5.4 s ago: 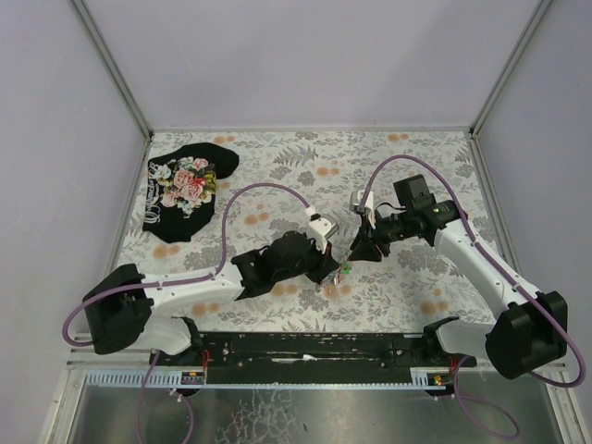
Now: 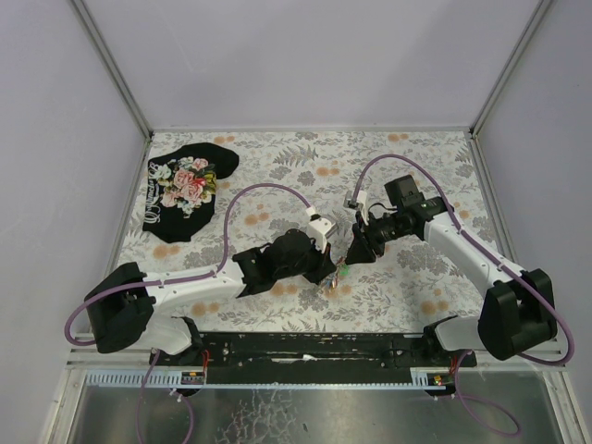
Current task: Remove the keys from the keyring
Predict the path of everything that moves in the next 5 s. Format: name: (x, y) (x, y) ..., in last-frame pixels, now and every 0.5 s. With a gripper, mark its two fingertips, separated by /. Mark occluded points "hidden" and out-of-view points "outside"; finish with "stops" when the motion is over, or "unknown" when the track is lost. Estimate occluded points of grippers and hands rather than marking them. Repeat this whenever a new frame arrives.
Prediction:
robot's left gripper: (336, 270)/(337, 270) (338, 269)/(339, 269) (339, 265)/(340, 266) (337, 254)/(338, 255) (338, 253)/(338, 254) (340, 253)/(341, 254) (339, 249)/(340, 250) (340, 252)/(341, 253) (342, 252)/(342, 253) (342, 253)/(342, 253) (332, 247)/(339, 250)
robot's right gripper: (346, 262)/(348, 255) (346, 256)/(347, 252) (345, 257)/(346, 254) (349, 252)/(349, 247) (353, 244)/(355, 237) (351, 246)/(353, 238) (351, 248)/(351, 242) (350, 244)/(351, 239) stops

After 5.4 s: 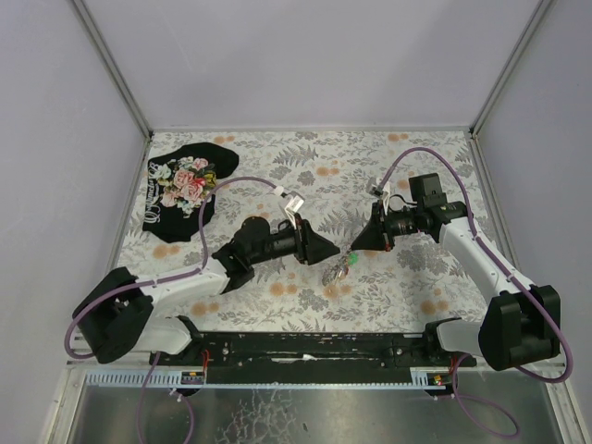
keyring bundle with colored keys: (339, 268) (339, 267) (340, 265) (341, 263) (342, 261) (342, 260) (343, 258) (344, 256) (345, 254) stops
robot's left gripper: (335, 245)/(340, 249) (346, 246)/(348, 250) (345, 250)/(347, 254) (347, 253)/(347, 254) (339, 253)/(339, 254) (338, 254)/(339, 255) (334, 254)/(336, 262) (342, 254)/(344, 266) (343, 238)/(346, 248) (346, 237)/(348, 242) (348, 240)/(349, 243)
robot's right gripper: (352, 246)/(352, 246) (353, 249)/(353, 249) (353, 250)/(353, 250) (353, 250)/(353, 250) (350, 250)/(350, 250) (348, 247)/(348, 247) (352, 242)/(352, 242) (354, 238)/(354, 238) (355, 232)/(355, 232) (352, 234)/(352, 234) (350, 235)/(350, 235)

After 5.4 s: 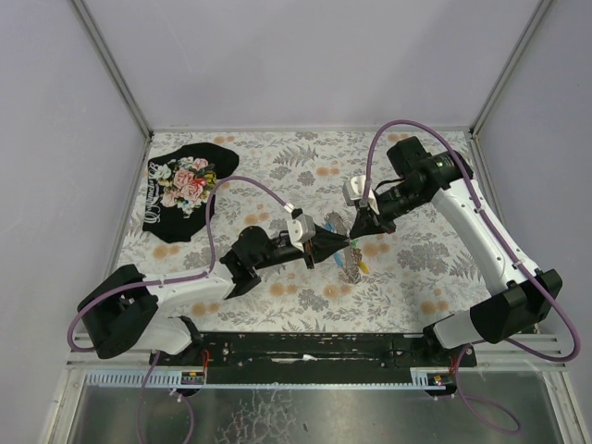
keyring bundle with colored keys: (347, 250) (345, 249) (343, 249) (342, 248) (340, 248) (338, 247) (337, 247) (335, 246) (333, 246) stops
robot's left gripper: (348, 239)/(350, 242) (349, 240)/(350, 240) (345, 239)/(345, 239) (330, 233)/(331, 233) (330, 236)/(330, 236) (333, 239)/(333, 239) (334, 239)/(334, 239) (334, 239)/(334, 240) (332, 239)/(332, 239) (333, 236)/(333, 236) (331, 232)/(331, 232)
robot's right gripper: (350, 236)/(350, 236) (350, 237)/(350, 237) (348, 242)/(345, 233) (353, 239)/(350, 229) (349, 242)/(346, 234) (343, 245)/(339, 235) (339, 246)/(336, 241) (340, 243)/(340, 243) (344, 241)/(344, 241) (345, 243)/(343, 237) (342, 243)/(339, 232)

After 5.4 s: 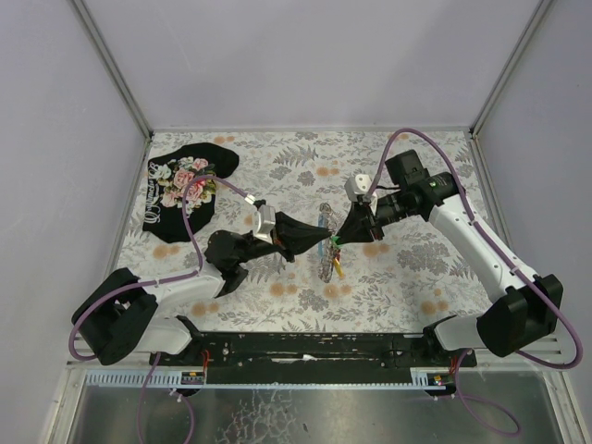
robot's right gripper: (336, 242)/(335, 239) (339, 233)/(339, 233) (341, 237)/(341, 237) (334, 249)/(334, 249) (337, 261)/(334, 253) (343, 240)/(341, 234) (337, 233)/(336, 227) (333, 234)/(331, 228) stops

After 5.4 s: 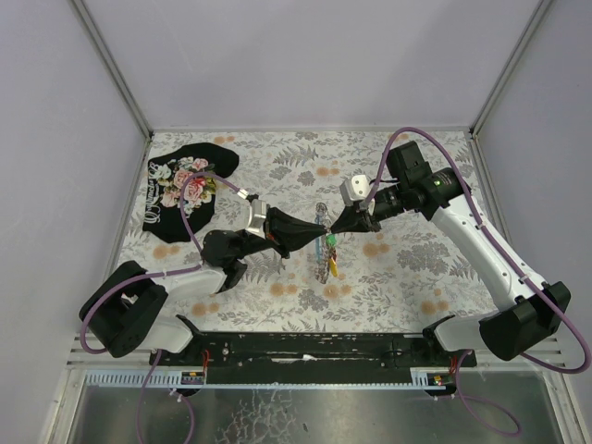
keyring bundle with colored keys: (325, 245) (325, 248) (326, 250) (327, 253) (327, 255) (328, 258) (329, 260) (329, 263) (330, 265) (331, 268) (332, 270)
robot's left gripper: (325, 226)/(326, 227) (325, 226)/(325, 227) (325, 227)/(326, 227) (325, 226)/(326, 227) (327, 225)/(327, 226) (329, 227)/(330, 227) (327, 227)/(327, 228) (326, 237)/(326, 238) (326, 244)/(326, 245) (329, 248)/(329, 249) (329, 249)/(329, 250)
robot's right gripper: (332, 231)/(331, 230) (332, 233)/(332, 233) (331, 234)/(330, 232) (334, 228)/(334, 228) (338, 225)/(338, 225) (336, 222)/(336, 222) (342, 229)/(338, 215) (355, 241)/(341, 208) (345, 244)/(324, 212) (334, 247)/(324, 235) (334, 250)/(328, 243)

